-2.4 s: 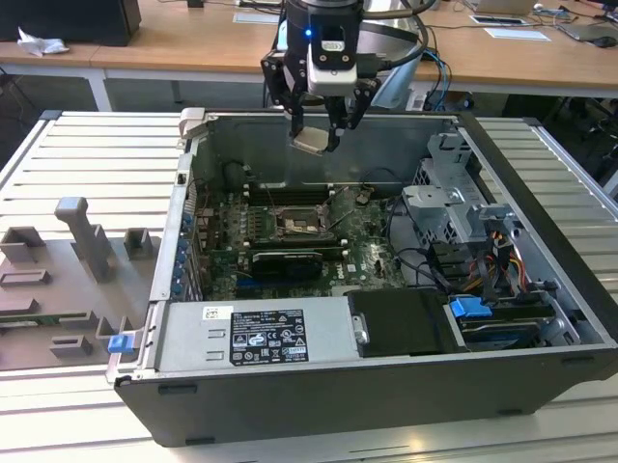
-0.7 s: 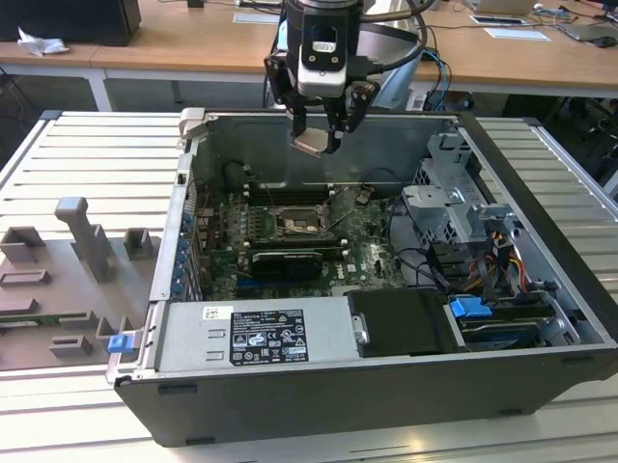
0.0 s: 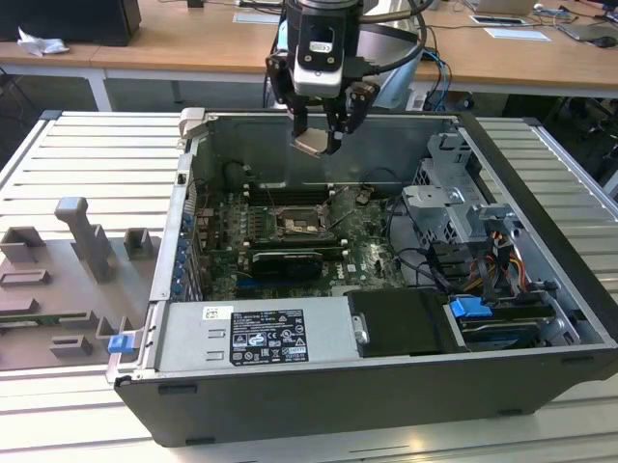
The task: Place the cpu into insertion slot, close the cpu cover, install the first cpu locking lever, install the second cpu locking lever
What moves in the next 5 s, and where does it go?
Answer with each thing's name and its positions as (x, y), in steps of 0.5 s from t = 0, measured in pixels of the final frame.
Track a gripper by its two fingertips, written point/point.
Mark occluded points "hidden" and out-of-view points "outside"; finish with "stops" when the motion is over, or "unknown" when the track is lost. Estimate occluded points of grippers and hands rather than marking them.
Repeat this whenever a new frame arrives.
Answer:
gripper: (330, 152)/(302, 139) (330, 153)/(303, 139) (330, 154)/(304, 139) (330, 155)/(305, 140) (330, 156)/(306, 140) (330, 158)/(306, 142) (330, 160)/(306, 144) stops

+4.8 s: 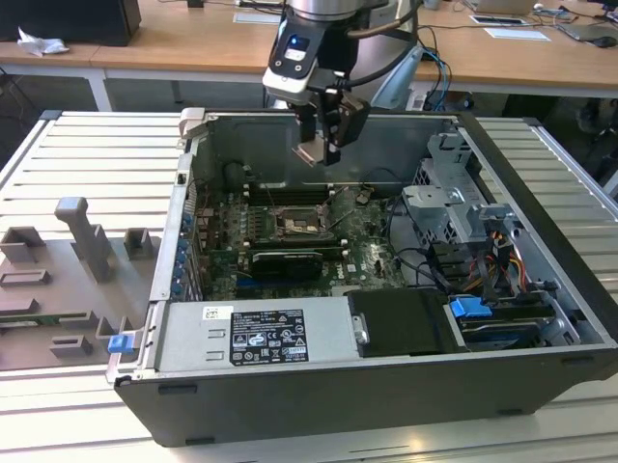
silver CPU chip: (315, 151) (315, 152) (315, 153) (315, 154) (315, 156) (314, 158) (314, 160) (313, 162) stops
gripper: (329, 164)/(309, 147) (329, 165)/(309, 148) (329, 166)/(310, 148) (328, 168)/(311, 150) (328, 169)/(311, 151) (328, 171)/(312, 153) (327, 173)/(313, 154) (326, 175)/(313, 156) stops

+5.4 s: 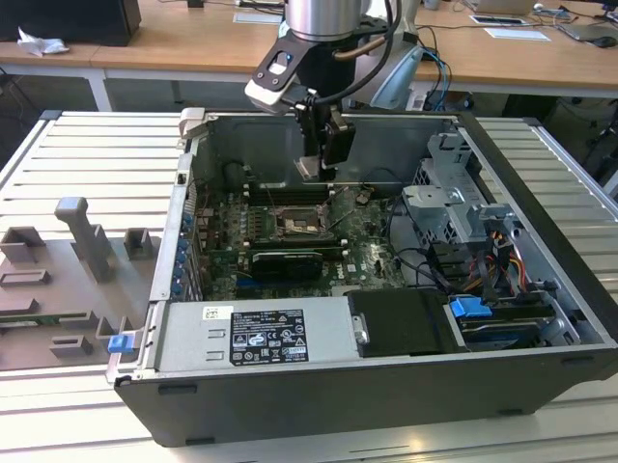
silver CPU chip: (312, 167) (311, 172) (309, 178) (308, 183) (306, 189) (304, 196) (304, 199) (304, 202) stops
gripper: (325, 181)/(313, 162) (324, 183)/(312, 163) (322, 190)/(313, 170) (319, 198)/(312, 178) (314, 204)/(308, 183) (312, 211)/(308, 191) (312, 216)/(307, 196) (312, 218)/(307, 198) stops

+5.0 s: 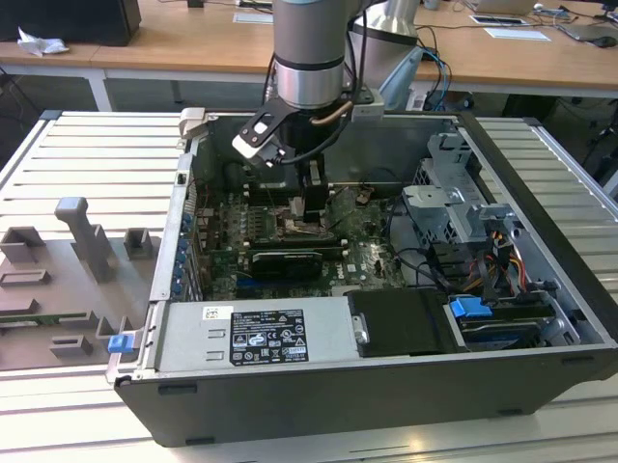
silver CPU chip: (303, 206) (302, 211) (302, 213) (300, 214) (300, 216) stops

